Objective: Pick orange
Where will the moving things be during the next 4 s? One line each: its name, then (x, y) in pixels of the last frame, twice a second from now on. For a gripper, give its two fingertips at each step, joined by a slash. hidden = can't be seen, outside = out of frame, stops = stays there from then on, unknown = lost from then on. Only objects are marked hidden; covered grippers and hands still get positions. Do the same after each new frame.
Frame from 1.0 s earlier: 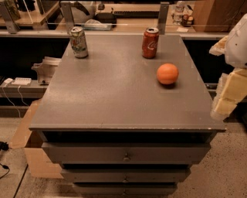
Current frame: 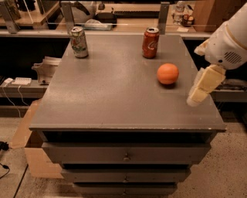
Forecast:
orange: (167, 74) (167, 74) (167, 74) (167, 74) (167, 74) (167, 74) (166, 78) (165, 76) (162, 68)
robot gripper: (191, 103)/(196, 51) (178, 95)/(190, 51) (169, 89)/(186, 49) (165, 89)/(180, 52) (160, 89)/(175, 55) (157, 88)/(170, 59) (157, 84)/(161, 70) (156, 82)/(159, 67) (154, 75)/(157, 58)

